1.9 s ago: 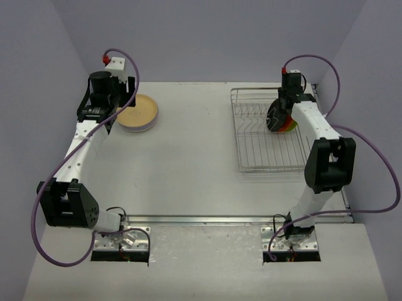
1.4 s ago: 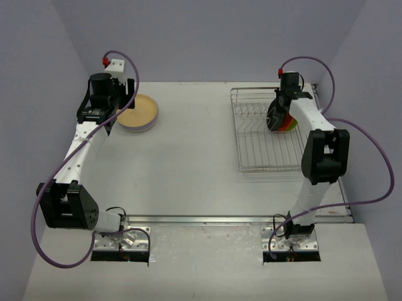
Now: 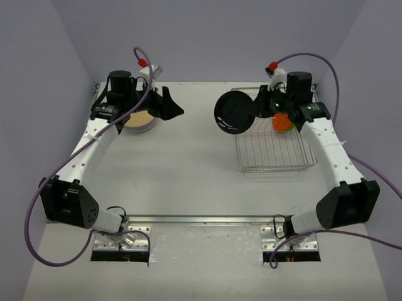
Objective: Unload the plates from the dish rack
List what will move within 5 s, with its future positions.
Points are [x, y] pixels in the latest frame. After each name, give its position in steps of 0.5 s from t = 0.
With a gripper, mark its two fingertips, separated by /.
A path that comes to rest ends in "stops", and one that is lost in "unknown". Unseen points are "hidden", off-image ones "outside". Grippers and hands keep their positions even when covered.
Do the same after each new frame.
black plate: [235, 112] [221, 124] [205, 133] [194, 140] [191, 145] stops
orange plate: [284, 115] [284, 115] [284, 115] [284, 115] [284, 115] [284, 115] [284, 115] [284, 115] [287, 108] [272, 98] [247, 103]
robot's left gripper: [172, 104]/[183, 111] [196, 127]/[200, 130] [195, 132]/[195, 132] [179, 148]/[179, 148] [177, 147]/[180, 147] [172, 132]/[178, 133] [171, 104]/[180, 108] [170, 109]/[179, 113] [168, 108]/[181, 113] [170, 107]/[185, 114] [189, 108]/[198, 114]
robot's right gripper: [246, 110]/[246, 110] [224, 125]/[224, 125] [222, 125]/[235, 121] [247, 115]/[266, 116] [259, 118]/[280, 118] [277, 111]/[292, 110] [287, 108]/[296, 108] [288, 111]/[295, 111] [293, 110]/[293, 110] [306, 80]/[306, 80] [241, 116]/[241, 116]

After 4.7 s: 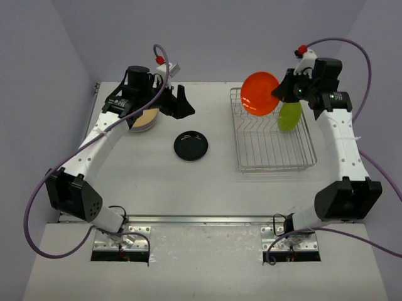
orange plate: [261, 93] [235, 112] [214, 129] [189, 132] [188, 139] [188, 143] stops
green plate: [290, 115] [290, 115] [290, 115] [290, 115] [290, 115] [290, 115] [290, 115] [290, 115] [290, 114] [304, 89] [250, 110]
robot's left gripper: [184, 104]/[195, 111] [196, 119]/[200, 122] [200, 126]/[200, 126] [176, 133]/[176, 133] [177, 140]/[177, 140] [170, 137]/[177, 137] [165, 103]/[178, 108] [162, 108]/[175, 114] [162, 108]/[175, 114] [162, 107]/[181, 116] [192, 110]/[203, 120]
robot's right gripper: [273, 92]/[273, 92] [227, 122]/[227, 122] [222, 123]/[232, 119] [245, 113]/[264, 113] [250, 119]/[269, 119] [259, 116]/[280, 117] [289, 108]/[306, 111] [295, 111]/[306, 113] [299, 113]/[300, 113] [316, 90]/[316, 90] [261, 111]/[261, 111]

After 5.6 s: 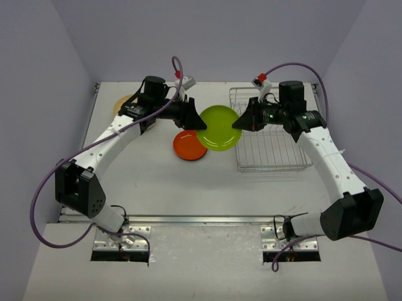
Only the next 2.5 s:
green plate: [219, 128] [210, 130] [191, 138] [189, 139] [188, 143] [190, 144]
robot's left gripper: [204, 124]/[207, 127] [200, 129]/[200, 129] [179, 137]/[179, 137] [179, 140]/[179, 139] [169, 134]/[182, 134] [136, 97]/[158, 103]
robot's right gripper: [233, 126]/[233, 126] [226, 127]/[240, 124] [244, 119]/[261, 119] [246, 121]/[262, 121] [248, 122]/[265, 123] [264, 130]/[286, 129]

